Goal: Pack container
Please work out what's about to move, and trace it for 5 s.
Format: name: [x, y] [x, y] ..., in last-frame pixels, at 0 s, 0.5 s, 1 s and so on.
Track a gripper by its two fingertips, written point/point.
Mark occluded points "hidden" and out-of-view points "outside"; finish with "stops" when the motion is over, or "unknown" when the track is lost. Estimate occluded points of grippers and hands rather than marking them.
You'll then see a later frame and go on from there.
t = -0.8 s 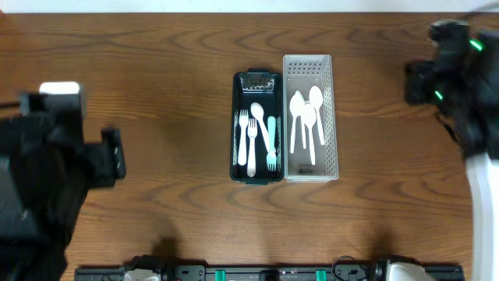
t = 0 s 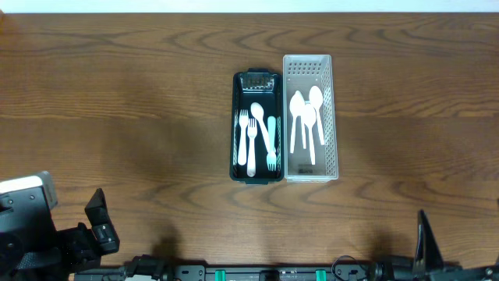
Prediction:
robot's left gripper: [37, 192]/[108, 184] [37, 192]/[108, 184] [37, 192]/[108, 184] [37, 192]/[108, 184] [37, 192]/[108, 184] [37, 192]/[108, 184] [37, 192]/[108, 184] [37, 192]/[107, 184] [38, 159]/[102, 142] [101, 164]/[144, 149] [116, 176]/[155, 163]
robot's right gripper: [422, 208]/[496, 195] [398, 240]/[459, 228] [400, 217]/[462, 203] [364, 190]/[409, 177] [353, 191]/[392, 179] stops

